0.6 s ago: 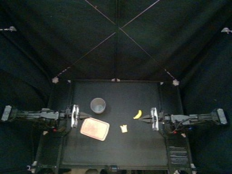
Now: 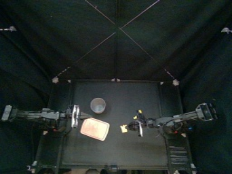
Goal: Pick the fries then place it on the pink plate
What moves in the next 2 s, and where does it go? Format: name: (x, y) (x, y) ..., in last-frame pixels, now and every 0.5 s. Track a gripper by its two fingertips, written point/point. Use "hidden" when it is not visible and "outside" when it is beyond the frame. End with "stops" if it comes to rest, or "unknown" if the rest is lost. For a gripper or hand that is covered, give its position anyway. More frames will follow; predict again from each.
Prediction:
right gripper: (125, 126)/(125, 128) (125, 129)/(127, 131) (131, 130)/(134, 134) (133, 126)/(137, 132) (126, 126)/(129, 134)

